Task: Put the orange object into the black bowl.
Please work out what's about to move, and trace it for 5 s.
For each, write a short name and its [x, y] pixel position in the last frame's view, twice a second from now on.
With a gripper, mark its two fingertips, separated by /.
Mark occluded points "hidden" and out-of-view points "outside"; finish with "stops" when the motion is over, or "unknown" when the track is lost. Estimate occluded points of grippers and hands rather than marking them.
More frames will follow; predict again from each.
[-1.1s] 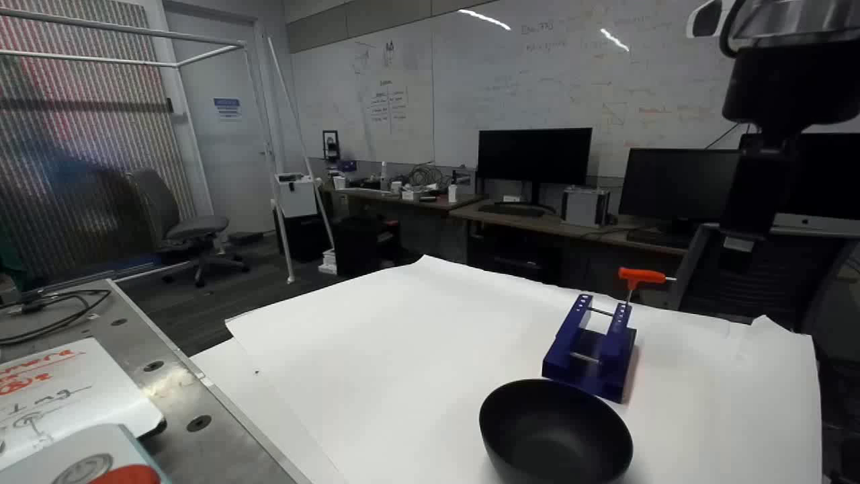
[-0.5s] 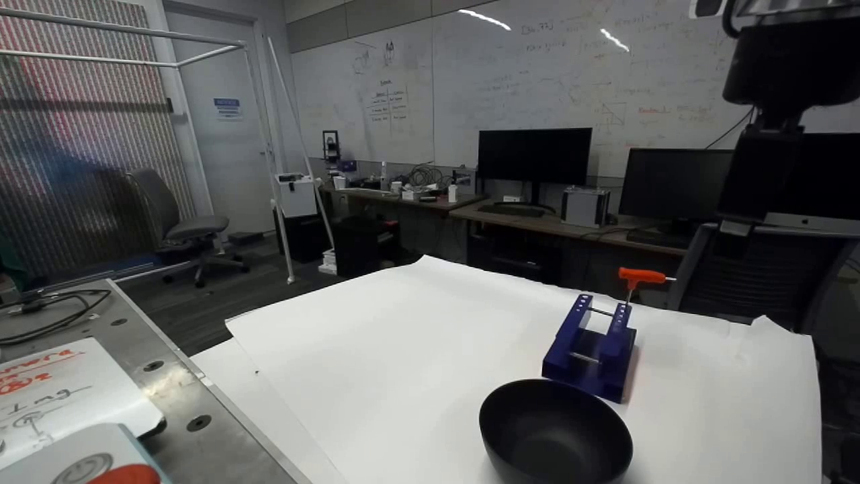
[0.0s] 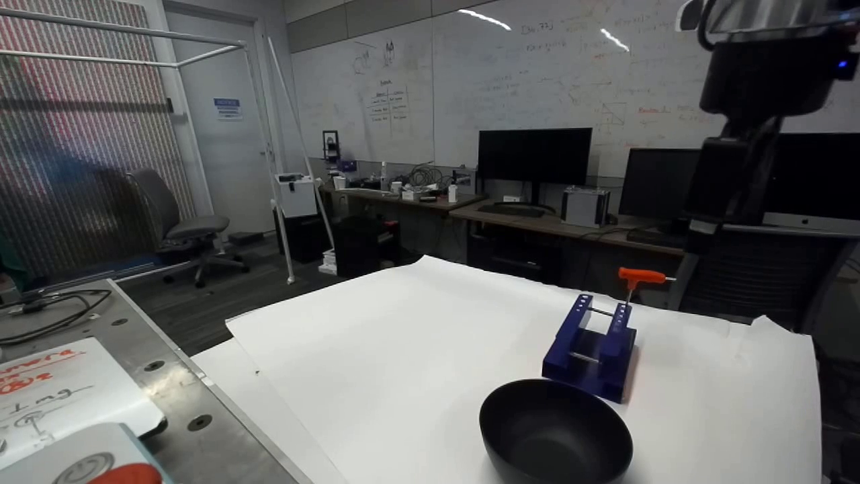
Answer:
orange T-handle hex key: [636, 289] [636, 289] [636, 289] [636, 289] [636, 289] [636, 290] [634, 278] [628, 239] [610, 212] [585, 237] [570, 309]
gripper: [724, 218]/[698, 252] [671, 201]/[628, 215] [643, 215]/[617, 226] [625, 244]/[614, 257] [628, 263]/[623, 275] [641, 286]/[639, 295] [640, 291]/[640, 293] [635, 246]/[635, 248] [617, 209]/[616, 210] [592, 247]/[591, 247] [581, 327]/[580, 327]

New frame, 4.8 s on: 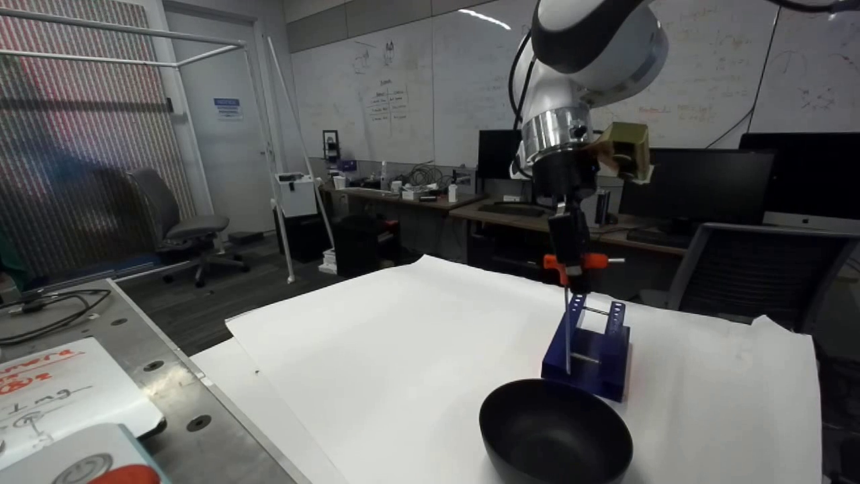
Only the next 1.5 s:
orange T-handle hex key: [571, 282] [567, 348] [560, 393] [544, 410]
gripper: [583, 295]/[582, 296] [580, 365]/[578, 365] [581, 418]/[577, 420] [570, 408]/[554, 416]

